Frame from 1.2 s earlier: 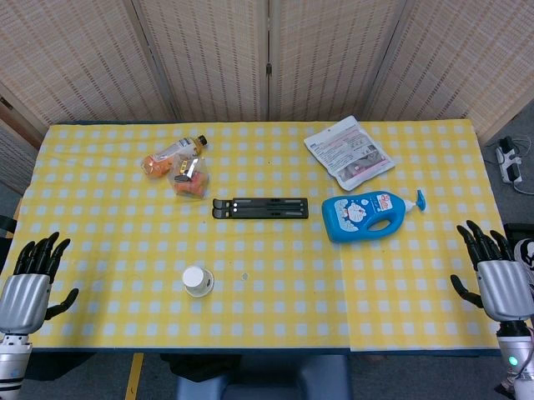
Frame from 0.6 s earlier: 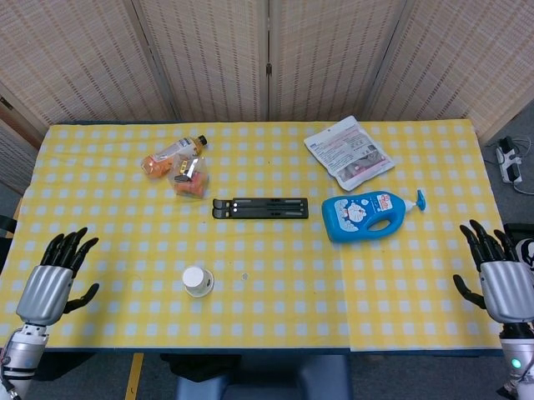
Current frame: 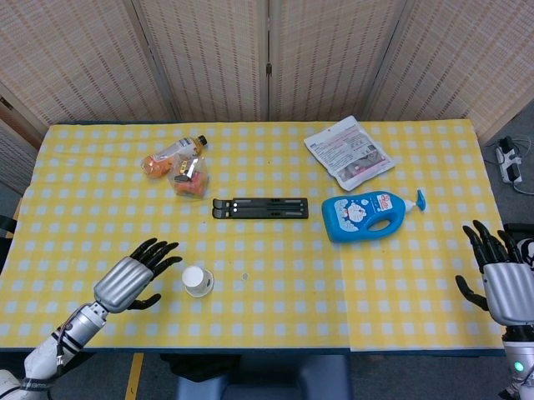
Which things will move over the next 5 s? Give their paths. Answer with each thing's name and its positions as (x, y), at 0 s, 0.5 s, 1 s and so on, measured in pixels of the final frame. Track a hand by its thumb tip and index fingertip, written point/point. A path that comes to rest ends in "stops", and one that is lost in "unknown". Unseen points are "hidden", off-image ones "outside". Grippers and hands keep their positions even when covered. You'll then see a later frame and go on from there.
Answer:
white paper cup: (198, 281) (198, 281) (198, 281) (198, 281) (198, 281) (197, 278) (194, 272) (183, 259) (164, 255) (161, 270) (171, 273)
left robot hand: (159, 296)/(181, 258) (178, 294)/(200, 262) (186, 293)/(208, 265) (188, 291)/(207, 266) (189, 288)/(205, 267) (187, 286)/(204, 265) (184, 281)/(200, 260) (173, 268)/(188, 246) (154, 265)/(167, 242) (153, 279)/(165, 258) (163, 281)/(174, 261)

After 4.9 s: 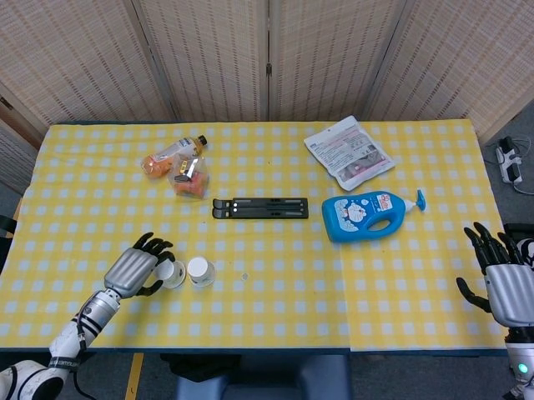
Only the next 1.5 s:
left robot hand: (162, 282)/(174, 261) (165, 281)/(178, 256) (154, 271)/(167, 236) (137, 258)/(145, 217)

